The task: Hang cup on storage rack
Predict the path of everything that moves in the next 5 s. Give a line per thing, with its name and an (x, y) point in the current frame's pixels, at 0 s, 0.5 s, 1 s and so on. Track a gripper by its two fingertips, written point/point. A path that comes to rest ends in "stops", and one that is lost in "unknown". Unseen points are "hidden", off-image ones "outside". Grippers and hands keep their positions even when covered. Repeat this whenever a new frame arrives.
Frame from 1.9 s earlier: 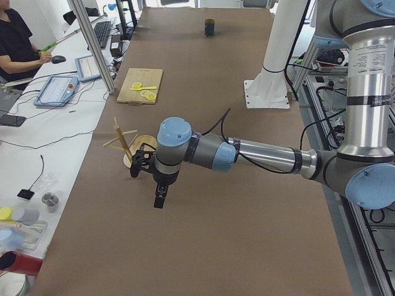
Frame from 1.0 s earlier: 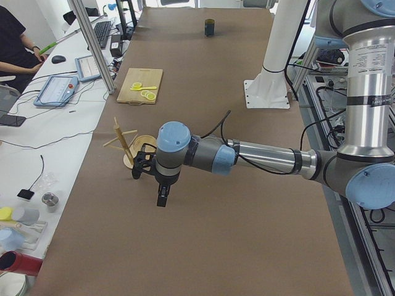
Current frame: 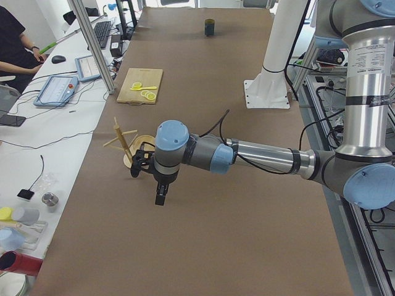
dark blue cup with yellow interior: (209, 27) (209, 27) (209, 27) (209, 27) (209, 27) (209, 27) (209, 27) (209, 27) (209, 27) (200, 24) (190, 20)
robot's left gripper: (160, 202)/(165, 180) (162, 204)/(166, 182) (161, 202)/(166, 180) (164, 203)/(169, 181) (167, 206)/(171, 184) (167, 207)/(172, 184) (167, 206)/(171, 184) (168, 207)/(172, 185) (170, 208)/(174, 185) (171, 209)/(174, 187) (171, 211)/(174, 188)
robot's right gripper: outside outside (208, 1)/outside (209, 3)/(217, 1) (206, 12)/(216, 11) (206, 18)/(215, 18) (207, 22)/(217, 21) (209, 23)/(217, 23) (213, 24)/(213, 24) (206, 22)/(206, 22) (194, 17)/(195, 17)

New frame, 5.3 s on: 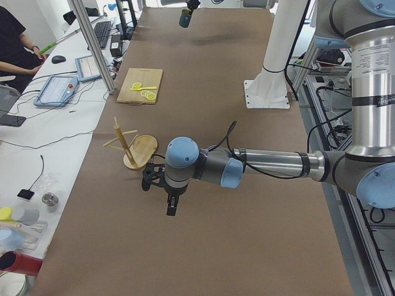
dark blue cup with yellow interior: (185, 18) (185, 24) (186, 34) (190, 51) (194, 63) (197, 75) (201, 85) stops
robot's left gripper: (171, 211)/(174, 189) (169, 208)/(173, 186) (169, 205)/(173, 182) (168, 205)/(173, 183) (169, 206)/(173, 183) (170, 207)/(174, 184) (171, 209)/(174, 186) (167, 204)/(171, 181) (157, 162)/(166, 143) (156, 131)/(168, 115) (173, 116)/(186, 104)
robot's right gripper: (190, 15)/(190, 15) (190, 19)/(190, 19) (185, 26)/(185, 26) (189, 43)/(189, 43) (188, 60)/(188, 59) (194, 73)/(194, 73) (199, 78)/(199, 77) (197, 77)/(197, 71) (187, 62)/(188, 57) (180, 56)/(183, 50) (180, 56)/(183, 50)

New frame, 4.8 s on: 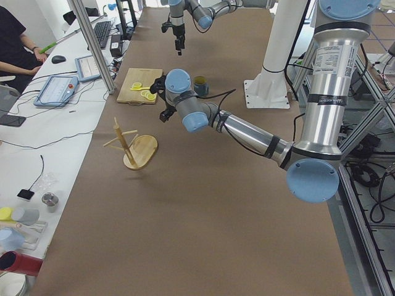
dark blue cup with yellow interior: (201, 86) hidden hidden hidden (201, 86) (201, 86) (201, 86) (201, 86) (198, 84) (195, 81) (188, 77)
robot's left gripper: (167, 119)/(180, 106) (182, 109)/(193, 97) (194, 102)/(204, 92) (204, 94)/(213, 85) (206, 90)/(215, 81) (205, 90)/(214, 81) (204, 94)/(213, 84) (204, 94)/(211, 86) (205, 91)/(209, 87) (205, 90)/(207, 87) (197, 81)/(199, 78)

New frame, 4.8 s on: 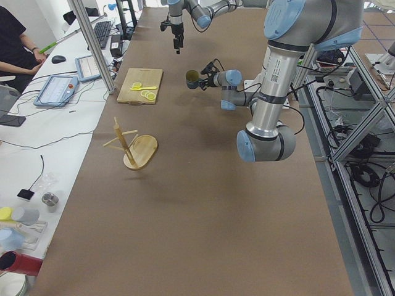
dark blue cup with yellow interior: (193, 80) (178, 70) (163, 61) (150, 59) (139, 64) (128, 71) (122, 81) (116, 92) (112, 100) (108, 105) (109, 109)
robot's left gripper: (200, 84)/(202, 82) (187, 74)/(189, 71) (173, 62)/(174, 58) (161, 53)/(161, 49) (150, 59)/(150, 56) (140, 68)/(139, 66) (134, 83)/(133, 81) (127, 89)/(126, 87) (121, 95)/(120, 93) (118, 100)/(117, 98) (119, 102)/(117, 99)

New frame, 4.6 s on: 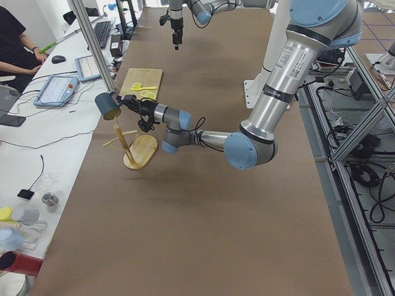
dark blue cup with yellow interior: (108, 106) (109, 109) (110, 112) (112, 117) (114, 122) (115, 124) stops
robot's left gripper: (118, 100)/(117, 98) (119, 102)/(117, 100) (120, 105)/(118, 103) (122, 110)/(120, 108) (124, 117)/(122, 115) (125, 118)/(123, 116) (129, 121)/(122, 114) (134, 120)/(127, 113) (142, 121)/(135, 113) (147, 92)/(145, 79) (146, 74)/(153, 54)

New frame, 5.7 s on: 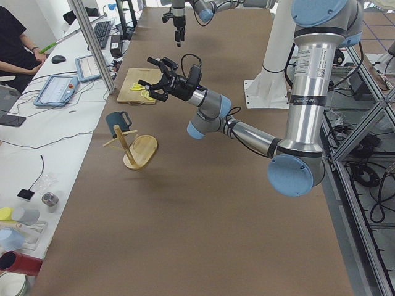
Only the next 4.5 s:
robot's left gripper: (138, 80)/(147, 59) (140, 99)/(144, 82) (141, 127)/(143, 112) (117, 119)/(120, 107) (98, 153)/(106, 140) (117, 188)/(125, 169) (134, 200)/(140, 180) (154, 208)/(159, 187) (169, 207)/(171, 185) (175, 206)/(177, 184)
robot's right gripper: (179, 47)/(182, 42) (180, 46)/(184, 41) (181, 46)/(184, 40) (181, 45)/(184, 40) (181, 44)/(185, 39) (180, 23)/(182, 19) (188, 7)/(189, 2) outside stops

